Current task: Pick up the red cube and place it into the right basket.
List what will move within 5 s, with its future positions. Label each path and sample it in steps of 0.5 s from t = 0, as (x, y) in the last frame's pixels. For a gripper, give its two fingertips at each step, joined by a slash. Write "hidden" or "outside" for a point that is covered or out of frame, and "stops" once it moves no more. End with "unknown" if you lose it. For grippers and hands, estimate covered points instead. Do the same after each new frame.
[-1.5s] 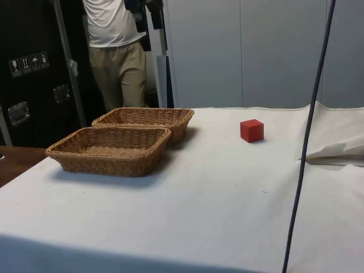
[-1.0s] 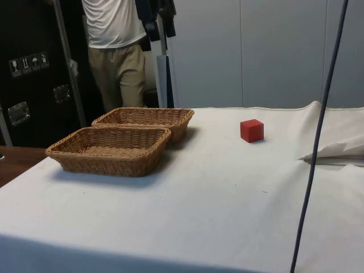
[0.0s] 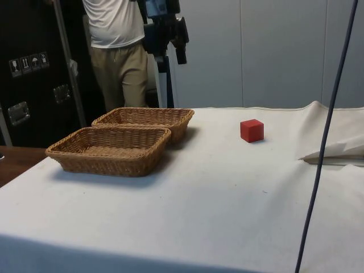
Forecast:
black robot gripper: (163, 72)/(183, 63) (170, 82)/(190, 73) (176, 93)/(197, 83) (183, 96)/(205, 86) (191, 93)/(213, 85) (201, 91)/(221, 83) (212, 92)/(232, 84) (224, 96)/(243, 87) (234, 104)/(252, 95) (237, 111)/(258, 102) (240, 118)/(262, 108)

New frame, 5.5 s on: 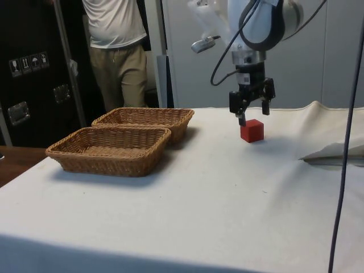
red cube: (252, 131) (252, 131) (252, 131) (255, 130) (252, 128) (243, 119) (235, 105) (229, 92) (222, 86) (211, 84) (194, 81)
black robot gripper: (242, 125)/(266, 114) (241, 127)/(265, 116) (241, 129)/(264, 118) (245, 132)/(263, 122) (244, 132)/(260, 122) (235, 123)/(251, 114) (227, 109)/(243, 101) (222, 95)/(236, 89) (215, 90)/(229, 83) (205, 88)/(218, 80) (188, 85)/(200, 77)

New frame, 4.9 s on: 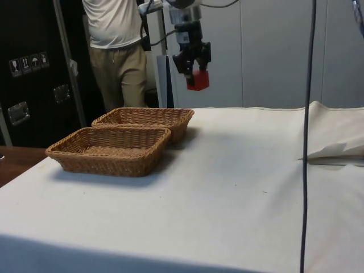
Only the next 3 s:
red cube: (198, 80) (180, 84) (163, 91) (152, 104) (152, 115) (152, 121) (152, 122)
black robot gripper: (191, 85)/(204, 76) (174, 88)/(187, 79) (156, 95)/(170, 86) (145, 109)/(159, 99) (145, 120)/(158, 110) (139, 121)/(160, 111) (136, 114)/(159, 104)

